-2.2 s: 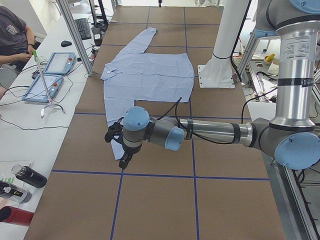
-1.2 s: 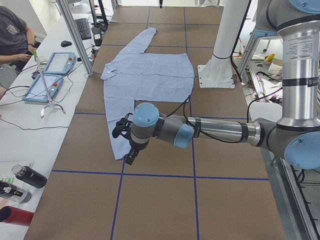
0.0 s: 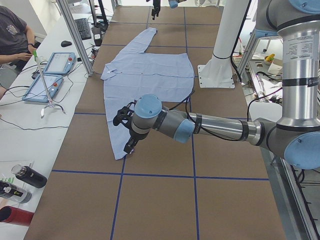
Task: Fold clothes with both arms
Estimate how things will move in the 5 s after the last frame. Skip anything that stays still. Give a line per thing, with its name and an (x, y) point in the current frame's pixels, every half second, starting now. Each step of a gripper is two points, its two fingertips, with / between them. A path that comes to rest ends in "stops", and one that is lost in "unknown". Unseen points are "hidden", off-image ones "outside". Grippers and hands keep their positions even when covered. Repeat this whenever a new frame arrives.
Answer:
robot's left gripper: (129, 150)/(140, 135) (129, 149)/(139, 135) (128, 148)/(139, 133) (128, 147)/(138, 133) (128, 146)/(138, 132) (127, 145)/(138, 130) (127, 143)/(138, 128) (127, 141)/(138, 127) (127, 140)/(137, 126) (124, 138)/(134, 123) (123, 137)/(133, 123)
robot's right gripper: (154, 20)/(157, 17) (151, 25)/(156, 22) (152, 29)/(157, 25) (154, 31)/(158, 28) (154, 32)/(158, 29) (154, 31)/(154, 30) (149, 28)/(149, 28) (140, 38)/(140, 38) (133, 49)/(133, 49) (130, 60)/(130, 60) (130, 65)/(130, 65)

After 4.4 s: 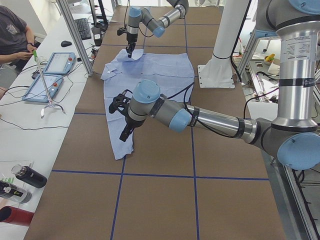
robot's left gripper: (124, 138)/(134, 124) (123, 137)/(133, 123) (123, 137)/(133, 122) (121, 135)/(131, 121) (112, 128)/(121, 114) (117, 137)/(123, 124) (121, 151)/(124, 138) (123, 154)/(124, 144) (125, 155)/(126, 147) (127, 157)/(127, 149) (127, 156)/(128, 151)
robot's right gripper: (130, 58)/(130, 58) (130, 64)/(130, 64) (131, 68)/(131, 67) (131, 72)/(132, 70) (128, 73)/(133, 68) (128, 62)/(133, 57) (131, 53)/(136, 48) (132, 51)/(137, 47) stops

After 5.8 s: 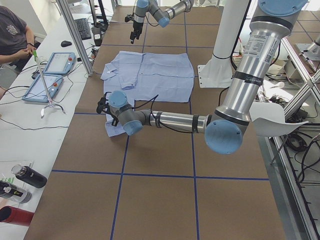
light blue shirt: (142, 82) (144, 79) (146, 77) stops
robot's left gripper: (118, 119)/(118, 119) (127, 81)/(127, 81) (137, 57)/(137, 57) (139, 50)/(139, 50) (142, 49)/(142, 49) (144, 47)/(144, 46) (144, 45)/(146, 34) (148, 48)/(150, 37) (152, 52)/(156, 41) stops
robot's right gripper: (132, 44)/(137, 40) (135, 37)/(139, 32) (137, 30)/(141, 25) (137, 29)/(141, 24) (137, 29)/(141, 24) (138, 29)/(142, 24) (139, 29)/(143, 24) (149, 39)/(154, 35) (165, 47)/(171, 45) (176, 53)/(182, 50) (180, 55)/(186, 51)

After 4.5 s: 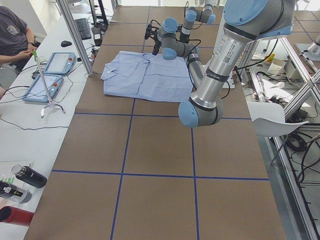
robot's left gripper: (153, 53)/(157, 42) (153, 53)/(157, 42) (153, 54)/(157, 42) (153, 54)/(157, 43) (155, 61)/(158, 49) (170, 82)/(170, 70) (184, 95)/(182, 85) (189, 99)/(186, 90) (189, 101)/(186, 93) (189, 103)/(186, 96) (188, 103)/(186, 97)
robot's right gripper: (176, 53)/(183, 50) (180, 55)/(186, 51) (183, 56)/(188, 53) (185, 56)/(187, 54) (187, 54)/(187, 54) (186, 51)/(186, 51) stops

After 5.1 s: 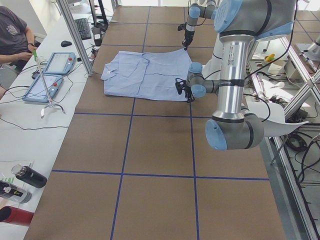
light blue shirt: (148, 76) (148, 75) (148, 75) (149, 73) (148, 72) (146, 72) (144, 73) (141, 73) (139, 73) (137, 73) (136, 74)
robot's left gripper: (188, 103)/(186, 97) (187, 100)/(187, 100) (187, 97)/(187, 97) (187, 92)/(187, 92) (191, 83)/(191, 83) (194, 73)/(194, 73) (179, 67)/(179, 67) (167, 64)/(167, 64) (160, 63)/(160, 63) (156, 61)/(156, 61) (143, 69)/(143, 69)
robot's right gripper: (185, 50)/(185, 50) (185, 50)/(185, 50) (185, 50)/(185, 50) (185, 48)/(185, 48) (185, 44)/(186, 44) (183, 40)/(183, 40) (171, 37)/(171, 37) (161, 29)/(162, 29) (155, 24)/(155, 24) (151, 23)/(151, 23) (144, 29)/(144, 29)

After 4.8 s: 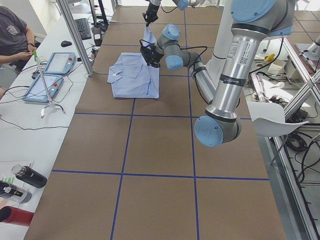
robot's left gripper: (149, 65)/(149, 65) (135, 74)/(135, 74) (126, 82)/(126, 82) (121, 88)/(121, 88) (114, 92)/(114, 92) (109, 92)/(108, 90) (111, 89)/(109, 79) (113, 86)/(110, 77) (113, 85)/(111, 75) stops
robot's right gripper: (147, 27)/(147, 27) (139, 35)/(139, 35) (132, 41)/(133, 41) (128, 45)/(128, 45) (123, 49)/(126, 49) (117, 46)/(126, 46) (125, 46)/(134, 46) (140, 51)/(149, 50) (148, 55)/(156, 54) (151, 55)/(155, 55) (155, 54)/(155, 53)

